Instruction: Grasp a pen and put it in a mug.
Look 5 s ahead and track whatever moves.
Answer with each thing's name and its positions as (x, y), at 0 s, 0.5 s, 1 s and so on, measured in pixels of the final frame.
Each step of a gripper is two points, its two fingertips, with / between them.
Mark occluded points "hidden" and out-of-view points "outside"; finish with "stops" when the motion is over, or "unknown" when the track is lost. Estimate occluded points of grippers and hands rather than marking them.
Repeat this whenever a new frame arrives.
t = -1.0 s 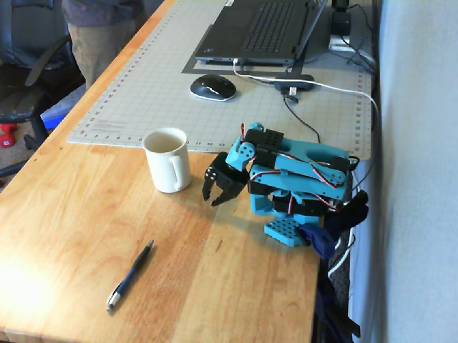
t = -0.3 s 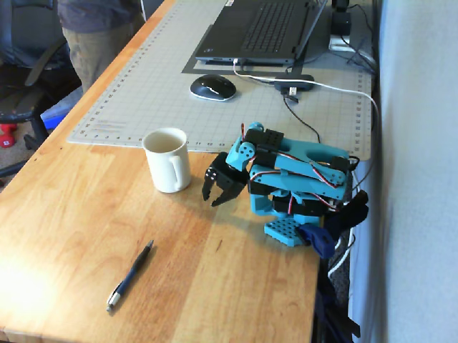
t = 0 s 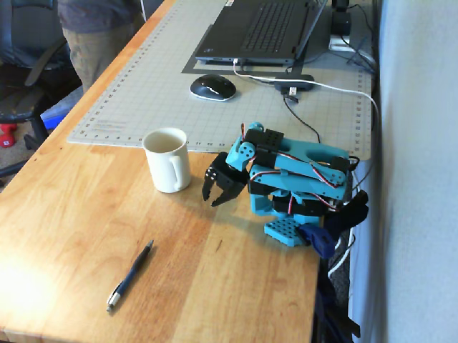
blue and black pen: (130, 276) (130, 276) (130, 276) (130, 276) (130, 276) (130, 276) (130, 276) (132, 279) (108, 248) (85, 218) (95, 173)
gripper: (211, 205)/(207, 202) (206, 210)/(195, 203) (199, 200)/(180, 195) (158, 219)/(136, 211) (153, 250)/(129, 238) (150, 264)/(131, 249) (153, 271)/(140, 262) (152, 270)/(148, 267) (149, 268)/(145, 265) (107, 252)/(102, 247) (104, 172)/(101, 165)

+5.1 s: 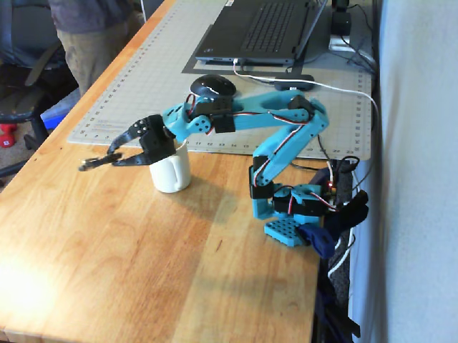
blue and black pen: (102, 161) (150, 148) (162, 121) (139, 87) (151, 122) (157, 151) (174, 148) stops
gripper: (110, 163)/(107, 156) (146, 131)/(141, 130) (149, 106)/(146, 111) (131, 72)/(128, 77) (140, 108)/(137, 113) (142, 118)/(137, 128) (143, 108)/(139, 112) (148, 116)/(147, 115) (165, 129)/(165, 129) (191, 180)/(191, 180) (212, 205)/(212, 205)

